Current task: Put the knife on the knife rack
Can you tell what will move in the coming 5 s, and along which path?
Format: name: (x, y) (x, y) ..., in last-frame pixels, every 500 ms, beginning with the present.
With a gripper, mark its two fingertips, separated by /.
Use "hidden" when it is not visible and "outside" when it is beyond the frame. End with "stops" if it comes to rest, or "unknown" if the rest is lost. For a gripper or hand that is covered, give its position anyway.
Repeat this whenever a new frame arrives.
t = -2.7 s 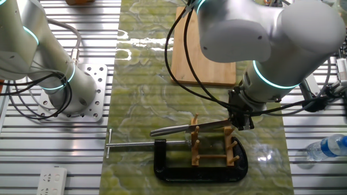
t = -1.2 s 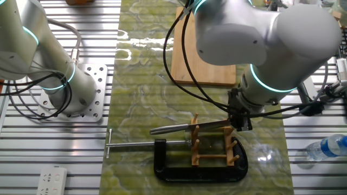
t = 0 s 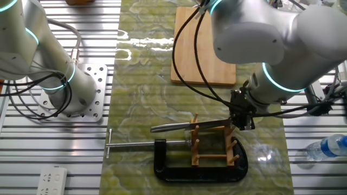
gripper: (231, 120)/(231, 120) (230, 119)/(230, 120) (230, 119)/(230, 121) (229, 117)/(231, 124) (229, 118)/(231, 124) (230, 116)/(231, 122) (230, 114)/(232, 120) (237, 93)/(237, 94) (239, 63)/(239, 63) (233, 39)/(233, 39) (228, 32)/(228, 32)

